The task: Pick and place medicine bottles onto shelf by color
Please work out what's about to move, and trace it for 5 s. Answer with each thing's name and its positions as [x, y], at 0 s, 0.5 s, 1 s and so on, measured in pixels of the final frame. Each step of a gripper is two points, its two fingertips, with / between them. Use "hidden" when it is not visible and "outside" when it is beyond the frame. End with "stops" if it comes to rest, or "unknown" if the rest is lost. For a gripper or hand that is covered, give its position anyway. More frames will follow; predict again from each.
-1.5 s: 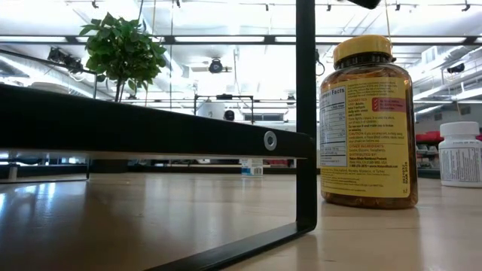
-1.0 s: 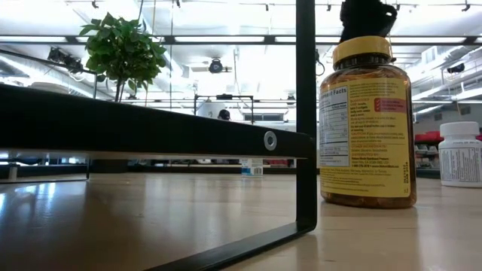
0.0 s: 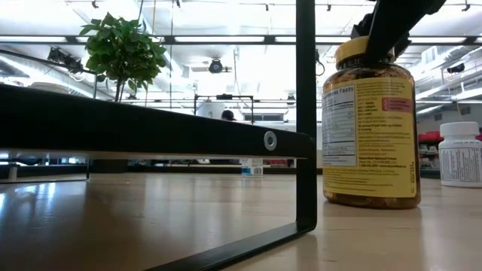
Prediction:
amber bottle with yellow cap: [371, 123] [297, 91] [224, 58] [155, 42] [94, 47] [96, 51] [90, 50] [88, 51] [86, 53] [85, 55] [92, 56]
robot's left gripper: outside outside outside outside outside outside outside outside outside [100, 11]/outside [100, 14]/[95, 2]
robot's right gripper: [372, 64]/[360, 91] [327, 39]/[325, 62] outside/[247, 19] outside/[158, 13] outside/[123, 21] [103, 1]/[124, 26] [103, 1]/[124, 27] [91, 4]/[112, 32] [90, 4]/[113, 33] [88, 2]/[111, 32] [87, 1]/[110, 31]

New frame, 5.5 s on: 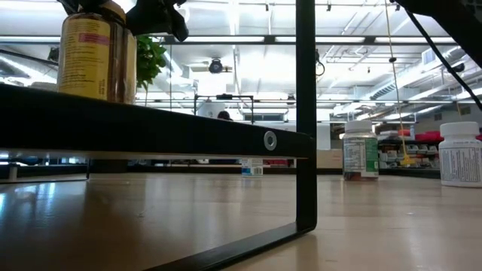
amber bottle with yellow cap: [98, 56] [84, 56] [67, 58] [53, 63] stops
robot's left gripper: [92, 22]/[87, 11] [87, 8]/outside outside outside outside outside outside [96, 2]/outside [96, 2]/outside [95, 2]/outside [99, 3]/outside
robot's right gripper: [86, 0]/[109, 30] [68, 1]/[94, 32] [68, 7]/[93, 35] outside/[91, 33] [127, 19]/[151, 52] [219, 94]/[237, 99] [250, 116]/[266, 114] [241, 127]/[262, 129] [233, 139]/[254, 143] [239, 152]/[260, 154] [240, 152]/[254, 154]

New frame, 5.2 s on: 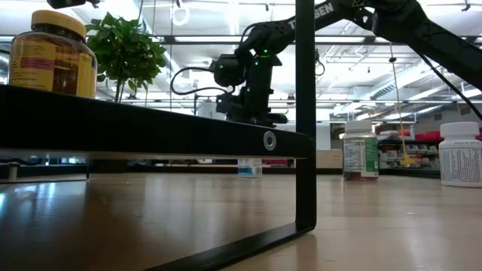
white melatonin bottle: [249, 158] [225, 109] [172, 59] [154, 57] [133, 54] [112, 53] [118, 71] stops
robot's left gripper: [100, 3]/outside [105, 5]/outside [106, 6]/outside [103, 4]/outside outside outside outside outside outside [189, 7]/outside [156, 26]/outside
robot's right gripper: [243, 152]/[254, 153] [218, 102]/[229, 108] [174, 36]/[186, 56] outside/[158, 6] [154, 28]/[171, 60] [118, 7]/[142, 49] [127, 0]/[155, 49] outside/[193, 8] [238, 9]/[253, 16] [255, 31]/[267, 36] [264, 41]/[275, 44]

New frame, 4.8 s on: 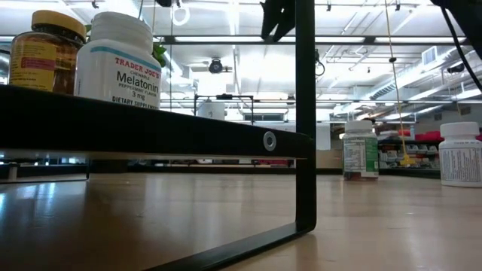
white melatonin bottle: [118, 71] [118, 70] [117, 70] [102, 68] [77, 64] hidden hidden hidden hidden hidden hidden
robot's left gripper: [169, 9]/outside [145, 37]/outside [122, 47]/[150, 4] [121, 67]/[143, 37] [100, 60]/[108, 37] outside outside outside outside outside outside

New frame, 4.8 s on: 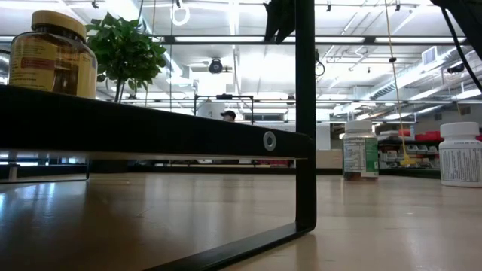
robot's left gripper: outside outside outside outside [164, 6]/outside outside [146, 3]/outside stops
robot's right gripper: [266, 42]/[276, 45] [267, 42]/[277, 45] [284, 49]/[293, 51] [286, 58]/[299, 61] [316, 101]/[329, 97] [323, 110]/[343, 103] [338, 103]/[359, 104] [351, 123]/[371, 122] [346, 129]/[367, 129] [349, 131]/[369, 132] [344, 126]/[363, 129]

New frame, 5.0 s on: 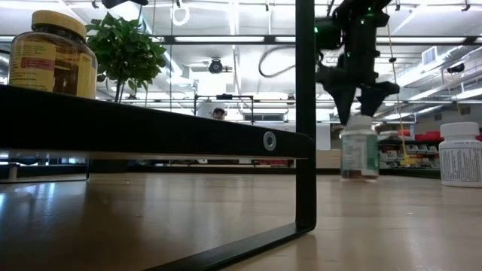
clear bottle with green label: [359, 148] [306, 114] [242, 88] [189, 67] [149, 38] [130, 24] [120, 20] [131, 35] [125, 34] [119, 34] [114, 34]
robot's left gripper: [147, 5]/outside [148, 5]/outside [145, 7]/outside [139, 11]/outside [137, 4]/outside [134, 1]/outside outside outside outside outside outside
robot's right gripper: [344, 126]/[363, 129] [302, 83]/[321, 97] [238, 53]/[257, 72] [174, 16]/[201, 45] outside/[181, 12] outside/[180, 28] outside outside outside outside/[183, 11] [243, 18]/[246, 30]

